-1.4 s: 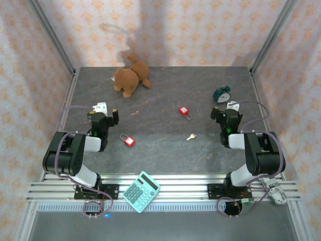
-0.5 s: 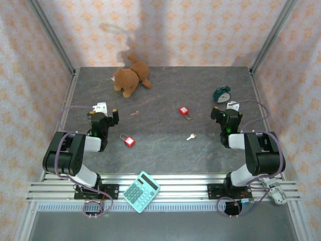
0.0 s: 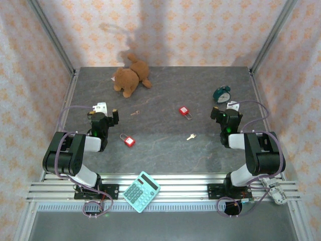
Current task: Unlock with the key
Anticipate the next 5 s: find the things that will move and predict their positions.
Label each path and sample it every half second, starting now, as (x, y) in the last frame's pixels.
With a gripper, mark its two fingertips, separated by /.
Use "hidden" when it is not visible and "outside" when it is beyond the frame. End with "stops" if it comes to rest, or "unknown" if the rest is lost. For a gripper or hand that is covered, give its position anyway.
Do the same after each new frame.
red padlock: (185, 112) (185, 112) (185, 112) (185, 112) (185, 113) (184, 115) (183, 118) (177, 124) (168, 132) stops
robot's left gripper: (95, 112)/(113, 110) (95, 112)/(113, 110) (83, 83)/(104, 80) (72, 86)/(84, 73) (124, 95)/(133, 87) (128, 98)/(137, 91) (128, 98)/(137, 91) (128, 98)/(137, 91) (128, 99)/(137, 91) (135, 101)/(144, 94) (147, 107)/(157, 102)
robot's right gripper: (218, 108)/(234, 113) (218, 108)/(234, 113) (215, 95)/(233, 99) (208, 99)/(220, 105) (180, 110)/(192, 110) (179, 112)/(189, 111) (180, 113)/(187, 113) (175, 125)/(182, 125) (160, 130)/(171, 132) (194, 123)/(199, 123) (194, 132)/(197, 132)

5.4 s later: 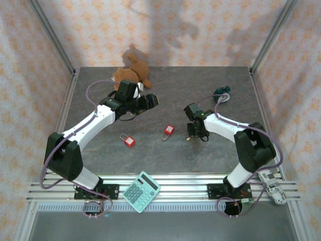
small metal key: (192, 137) (192, 137) hidden hidden hidden hidden (185, 120) (184, 120) (182, 121) stops
robot's left gripper: (147, 108)/(157, 103) (148, 108)/(158, 103) (148, 108)/(158, 104) (149, 109)/(159, 105) (149, 110)/(159, 106) (155, 112)/(169, 116) (167, 129)/(178, 145) (173, 123)/(182, 135) (182, 126)/(189, 136) (182, 123)/(189, 131) (183, 125)/(186, 127)
robot's right gripper: (195, 134)/(197, 134) (196, 136)/(197, 136) (196, 134)/(197, 134) (195, 134)/(199, 134) (197, 134)/(198, 134) (191, 116)/(191, 116) (187, 114)/(187, 114) (187, 120)/(187, 120) (184, 119)/(184, 119) stops

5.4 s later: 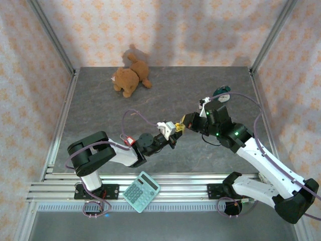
small metal key: (181, 123) (182, 123) (182, 123) (177, 120) (167, 118) (173, 122) (176, 124) (176, 126) (178, 126) (179, 125) hidden
robot's left gripper: (184, 126)/(184, 126) (183, 127)/(183, 127) (181, 127)/(181, 128) (175, 124)/(175, 125) (163, 123)/(163, 123) (173, 124)/(173, 124) (175, 126)/(175, 126) (175, 127)/(175, 127) (175, 127)/(177, 129) (148, 111)/(163, 115) (155, 114)/(167, 117)
robot's right gripper: (184, 119)/(184, 119) (188, 119)/(188, 119) (190, 121)/(190, 121) (188, 113)/(190, 114) (183, 113)/(193, 116) (176, 123)/(182, 122) (177, 122)/(181, 120) (176, 121)/(178, 120) (178, 121)/(178, 121) (185, 116)/(186, 116) (193, 116)/(193, 116)

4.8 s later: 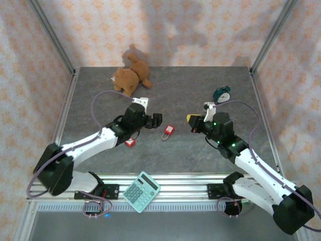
small metal key: hidden hidden hidden (194, 126) (192, 125) (190, 125) (187, 125) (182, 126) (179, 128) (178, 130) (178, 131)
robot's left gripper: (144, 113)/(160, 115) (161, 120)/(171, 126) (162, 130)/(171, 137) (162, 128)/(170, 133) (164, 129)/(170, 133) (161, 131)/(166, 134) (162, 134)/(166, 137) (169, 131)/(173, 136) (171, 134)/(174, 139) stops
robot's right gripper: (189, 116)/(189, 116) (197, 118)/(197, 118) (197, 119)/(198, 119) (197, 120)/(198, 120) (197, 120)/(197, 120) (197, 120)/(197, 120) (190, 120)/(190, 120) (183, 124)/(183, 124) (183, 121)/(183, 121) (181, 125)/(181, 125) (181, 126)/(181, 126)

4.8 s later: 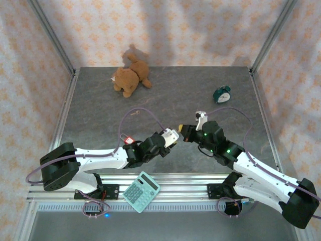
robot's right gripper: (181, 126)/(181, 126) (181, 126)/(181, 126) (179, 127)/(179, 127) (179, 127)/(179, 127) (178, 128)/(178, 128) (178, 128)/(178, 128) (177, 129)/(177, 129) (176, 130)/(176, 130) (177, 131)/(177, 131) (178, 130)/(180, 130) (183, 130)/(188, 129)

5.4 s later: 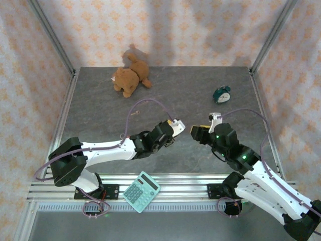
robot's left gripper: (171, 123)/(175, 128) (167, 121)/(169, 126) (167, 125)/(167, 130) (168, 125)/(168, 129) (170, 126)/(170, 130) (169, 126)/(169, 130) (169, 126)/(169, 130) (170, 125)/(170, 129) stops
robot's right gripper: (193, 127)/(200, 127) (196, 116)/(205, 118) (183, 118)/(192, 118) (180, 127)/(188, 127) (179, 128)/(187, 127) (179, 128)/(187, 127) (179, 127)/(187, 127) (182, 122)/(191, 125) (177, 125)/(182, 132) (176, 123)/(180, 129) (175, 125)/(178, 129)

